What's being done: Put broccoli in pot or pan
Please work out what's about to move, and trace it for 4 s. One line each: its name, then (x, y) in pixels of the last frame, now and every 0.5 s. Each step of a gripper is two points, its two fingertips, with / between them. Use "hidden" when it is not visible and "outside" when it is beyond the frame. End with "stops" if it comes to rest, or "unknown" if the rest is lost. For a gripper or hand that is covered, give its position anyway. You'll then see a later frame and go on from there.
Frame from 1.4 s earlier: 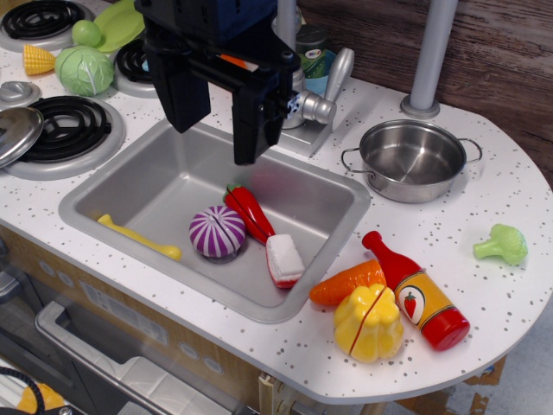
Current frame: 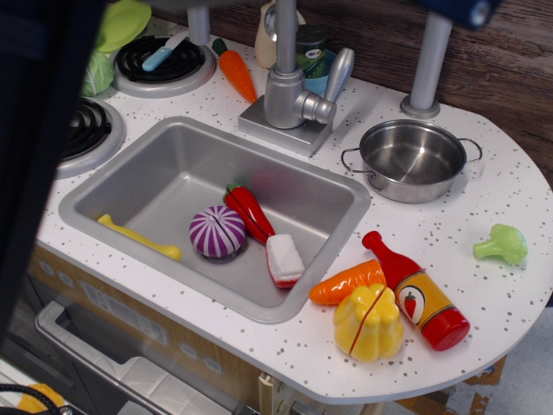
green toy broccoli: (503, 245) (502, 244) (501, 244) (496, 241) (492, 237) (480, 166) (426, 93) (421, 157) (414, 170)
black robot gripper: outside outside (467, 239)/(530, 262) (469, 239)/(524, 259) (477, 239)/(518, 252) (466, 164)/(507, 180) (416, 89)/(448, 105) (397, 124)/(438, 146) (390, 131)/(439, 156)

